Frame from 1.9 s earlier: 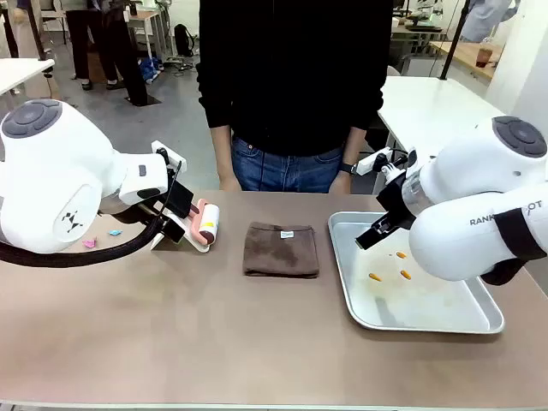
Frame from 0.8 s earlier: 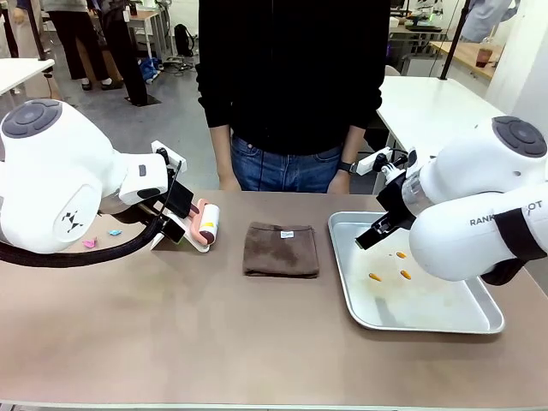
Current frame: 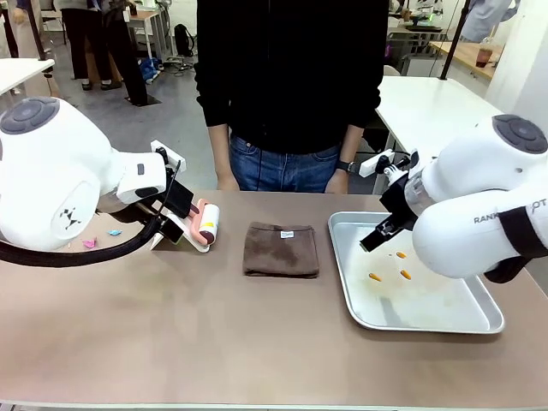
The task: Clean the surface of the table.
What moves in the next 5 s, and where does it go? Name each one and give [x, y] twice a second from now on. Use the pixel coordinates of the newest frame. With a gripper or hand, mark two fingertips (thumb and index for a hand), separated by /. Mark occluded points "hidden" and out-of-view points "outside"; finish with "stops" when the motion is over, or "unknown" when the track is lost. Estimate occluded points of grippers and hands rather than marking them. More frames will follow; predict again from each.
robot's left gripper: [176, 241]/[147, 222] [95, 220]/[67, 198] [59, 177]/[44, 188] [40, 149]/[46, 175] [9, 167]/[12, 197] [9, 164]/[13, 201] [36, 156]/[36, 191] [100, 138]/[79, 167] [103, 165]/[65, 181] [106, 162]/[76, 177] [122, 159]/[98, 177]
robot's right gripper: [391, 227]/[364, 246] [440, 214]/[406, 226] [467, 203]/[434, 190] [537, 180]/[531, 136] outside outside outside [497, 187]/[478, 162] [383, 201]/[355, 194] [330, 218]/[302, 213] [315, 226]/[284, 219]

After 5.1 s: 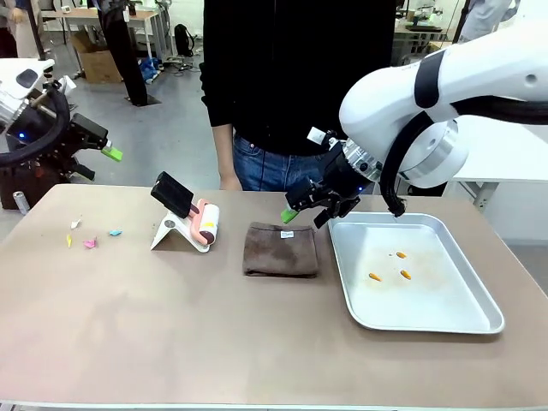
robot's left gripper: [120, 160]/[96, 178] [118, 162]/[93, 179] [119, 162]/[95, 180] [163, 167]/[139, 186] [166, 177]/[140, 194] [171, 187]/[145, 204] [175, 186]/[149, 203] [179, 189]/[154, 206] [183, 188]/[158, 205] [185, 189]/[160, 208] [192, 189]/[168, 208]
robot's right gripper: [315, 226]/[284, 219] [314, 225]/[284, 218] [315, 226]/[284, 219] [317, 234]/[284, 227] [310, 236]/[277, 229] [316, 241]/[281, 237] [322, 242]/[286, 240] [318, 246]/[282, 243] [321, 246]/[284, 243] [323, 250]/[286, 246] [323, 252]/[286, 247]

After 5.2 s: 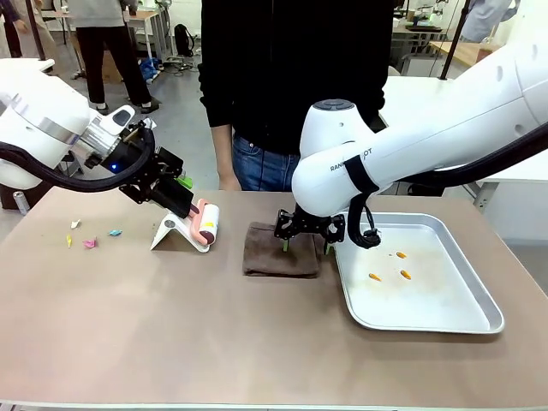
pink lint roller with black handle: [189, 210] [189, 210] [189, 210] [189, 210] [189, 209] [186, 198] [181, 182] [177, 169] [161, 158] [140, 143] [96, 111]
brown cloth: [281, 251] [281, 251] [281, 251] [282, 251] [283, 251] [280, 248] [273, 244] [280, 236] [281, 227] [302, 206] [342, 187]
hand on the left: [240, 196]/[232, 205] [240, 196]/[232, 205] [241, 196]/[234, 205] [241, 195]/[234, 205] [241, 195]/[234, 205] [243, 195]/[235, 204] [246, 193]/[238, 203] [251, 193]/[244, 202] [250, 192]/[242, 201] [242, 193]/[234, 203] [239, 195]/[231, 205]
robot's left gripper: [192, 188]/[168, 205] [187, 183]/[163, 200] [181, 194]/[178, 197] [179, 193]/[176, 195] [181, 191]/[176, 195] [180, 187]/[174, 191] [173, 163]/[167, 168] [169, 152]/[164, 157] [147, 139]/[143, 145] [132, 125]/[128, 132] [84, 94]/[81, 103]
robot's right gripper: [323, 252]/[287, 248] [324, 253]/[287, 249] [312, 255]/[299, 254] [305, 254]/[300, 254] [303, 254]/[301, 254] [302, 254]/[300, 254] [291, 233]/[289, 232] [293, 225]/[291, 224] [287, 203]/[286, 202] [299, 178]/[299, 176] [353, 146]/[354, 143]

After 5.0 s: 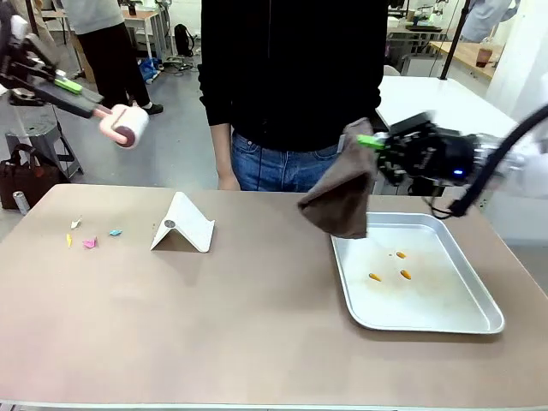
pink lint roller with black handle: [96, 111] [45, 124] [3, 135] [2, 139] [1, 140] [1, 140] [1, 140] [1, 141] [1, 145] [1, 150] [1, 173]
brown cloth: [342, 187] [431, 199] [505, 210] [512, 217] stops
hand on the left: [239, 195]/[231, 205] [237, 196]/[230, 206] [236, 197]/[228, 206] [235, 197]/[228, 206] [235, 196]/[228, 205] [227, 192]/[217, 201] [184, 178]/[162, 188] [149, 167]/[118, 178] stops
robot's left gripper: [84, 94]/[81, 103] outside outside outside outside outside outside outside outside outside outside
robot's right gripper: [353, 146]/[354, 143] [453, 129]/[455, 126] [528, 167]/[530, 164] [539, 173]/[540, 170] stops

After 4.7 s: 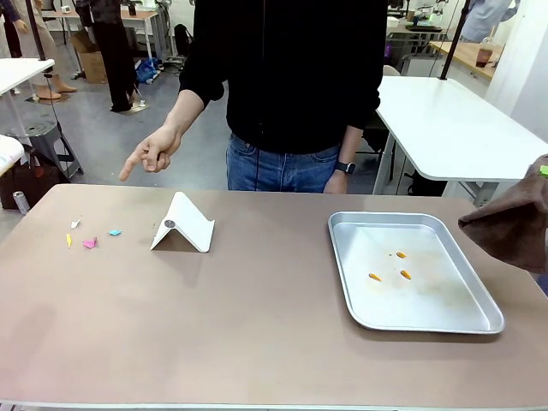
pink lint roller with black handle: [1, 152] [2, 187] [4, 213] [13, 225] [20, 232] [26, 233] [30, 225] [35, 220] [41, 219] [55, 218] [69, 218]
yellow paper scrap: [69, 241] [69, 241] [69, 241] [69, 241] [69, 241] [69, 241] [69, 241] [69, 241] hidden hidden [103, 223]
white paper scrap: [75, 224] [75, 224] [75, 224] [75, 224] [75, 224] [75, 224] [75, 224] [75, 224] hidden hidden [95, 207]
hand on the left: [151, 169]/[121, 179] [152, 169]/[122, 179] [153, 170]/[124, 180] [153, 170]/[125, 181] [176, 173]/[161, 180] [193, 179]/[186, 185] [204, 191]/[197, 199] [215, 198]/[207, 207] [226, 198]/[219, 207] [245, 196]/[237, 205] [242, 195]/[235, 205]
hand on the right: [324, 196]/[329, 206] [323, 196]/[328, 206] [322, 196]/[327, 206] [320, 195]/[325, 205] [315, 195]/[321, 205] [313, 196]/[319, 207] [316, 199]/[322, 209] [321, 200]/[326, 210] [327, 198]/[332, 209] [335, 198]/[339, 208] [337, 199]/[342, 210]
robot's left gripper: outside outside outside outside outside [5, 210]/outside [7, 199]/[1, 204] [15, 200]/[8, 205] [21, 200]/[15, 205] [41, 200]/[35, 205] [58, 202]/[52, 206]

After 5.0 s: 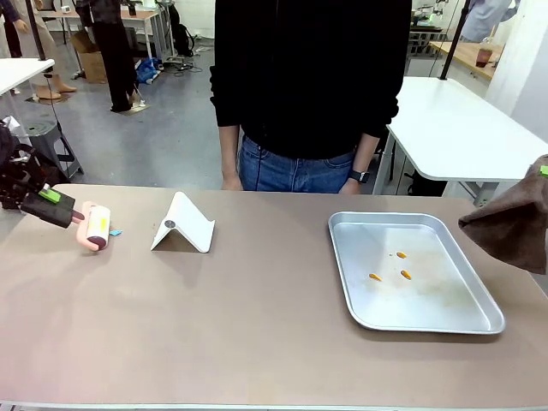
pink lint roller with black handle: [69, 218] [91, 217] [83, 207] [52, 185] [12, 164] hidden hidden hidden hidden hidden hidden
brown cloth: [514, 218] [514, 218] [514, 218] [514, 218] [514, 218] [514, 218] [514, 218] [514, 218] [514, 218] [503, 220] [478, 227]
white paper scrap: [95, 207] [129, 211] [124, 205] [95, 184] [46, 161] hidden hidden hidden hidden hidden hidden
pink paper scrap: hidden [111, 230] [104, 221] [67, 196] [12, 168] hidden hidden hidden hidden hidden hidden
robot's left gripper: [58, 202]/[52, 206] [78, 204]/[71, 208] [80, 200]/[74, 204] [27, 162]/[22, 169] outside outside outside outside stops
robot's right gripper: [538, 175]/[539, 172] [538, 175]/[539, 172] [538, 175]/[539, 172] [538, 175]/[539, 172] [538, 175]/[539, 172] [538, 175]/[539, 172] [538, 175]/[539, 172] [538, 175]/[539, 172] [538, 175]/[539, 172] [538, 175]/[539, 172] [508, 182]/[509, 180]

